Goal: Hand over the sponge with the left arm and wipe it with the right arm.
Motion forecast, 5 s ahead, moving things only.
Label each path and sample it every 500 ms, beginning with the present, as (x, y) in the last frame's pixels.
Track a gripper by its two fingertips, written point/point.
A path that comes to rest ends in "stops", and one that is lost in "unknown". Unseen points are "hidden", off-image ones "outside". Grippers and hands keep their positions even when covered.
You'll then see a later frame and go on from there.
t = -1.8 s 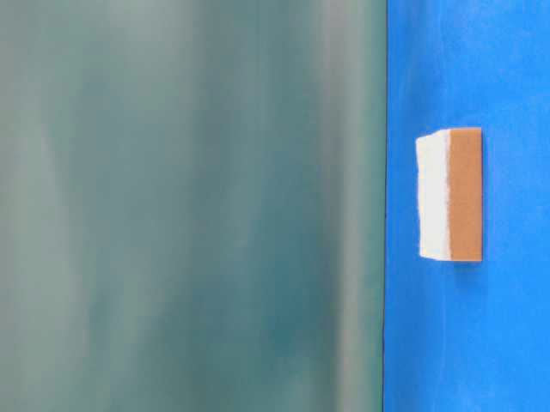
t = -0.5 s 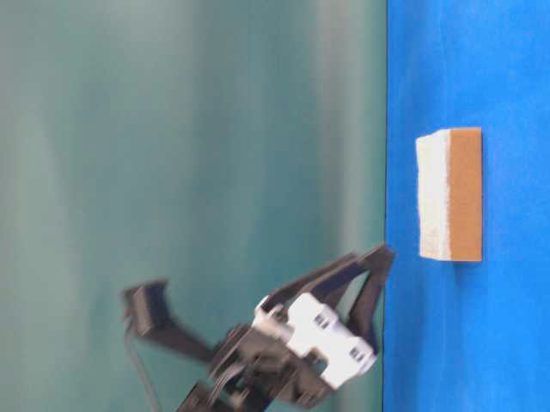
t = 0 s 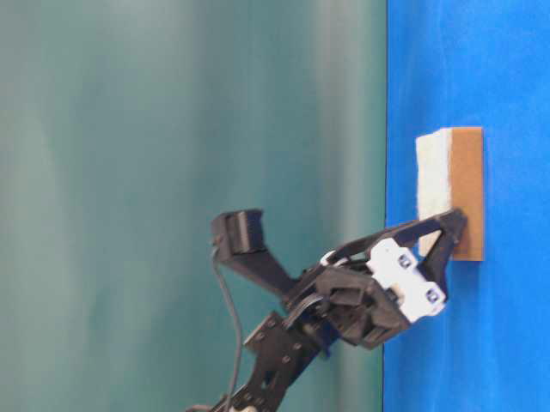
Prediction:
orange and white sponge: (451, 194) (449, 194) (397, 190) (344, 186) (339, 187) (347, 190) (355, 195) (363, 201) (351, 198) (330, 189) (399, 188)
left gripper: (462, 215)/(425, 223) (479, 209)/(447, 216) (424, 209)/(403, 212) (368, 209)/(359, 209) (363, 212)/(356, 210) (370, 215)/(362, 213) (373, 218)/(365, 215) (376, 221)/(368, 216) (364, 218)/(339, 222) (279, 322)/(267, 302) (267, 344)/(258, 320)
right gripper: outside outside outside outside outside (285, 118)/(269, 135) (371, 177)/(340, 183) (382, 187)/(361, 186) (362, 181)/(353, 179) (347, 169)/(339, 167) (413, 170)/(404, 167)

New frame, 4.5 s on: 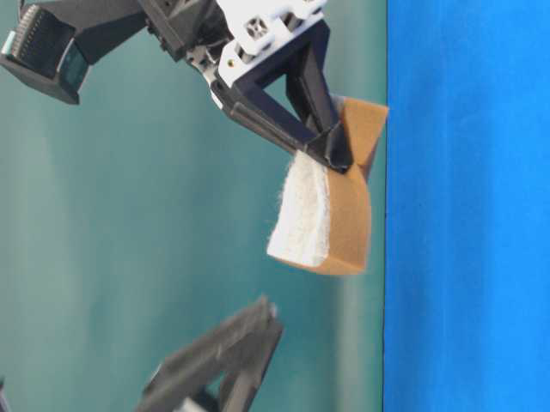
orange and white sponge: (330, 189) (399, 188) (468, 188) (510, 183) (445, 163) (526, 186) (548, 244) (499, 201) (461, 167) hidden hidden
left gripper: (279, 322)/(267, 302) (267, 344)/(258, 320) (255, 366)/(248, 338) (245, 384)/(241, 352) stops
right gripper: (347, 169)/(339, 167) (413, 170)/(404, 167) (480, 170)/(469, 168) (520, 168)/(510, 166) (457, 152)/(450, 151) (548, 167)/(538, 165) (548, 155)/(548, 154) (507, 155)/(503, 154) (485, 153)/(479, 152) (541, 143)/(540, 143) (542, 152)/(537, 152)

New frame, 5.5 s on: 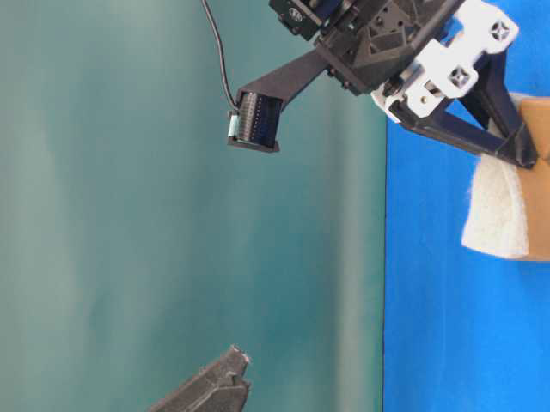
left gripper: (248, 385)/(243, 353) (251, 387)/(245, 354) (253, 389)/(247, 355) (256, 391)/(248, 356) (249, 399)/(243, 363) (217, 410)/(211, 401) outside outside outside outside outside
right gripper: (533, 165)/(522, 163) (490, 163)/(473, 161) (448, 161)/(424, 160) (405, 159)/(375, 158) (319, 134)/(300, 142) (213, 79)/(206, 91) outside outside outside outside outside

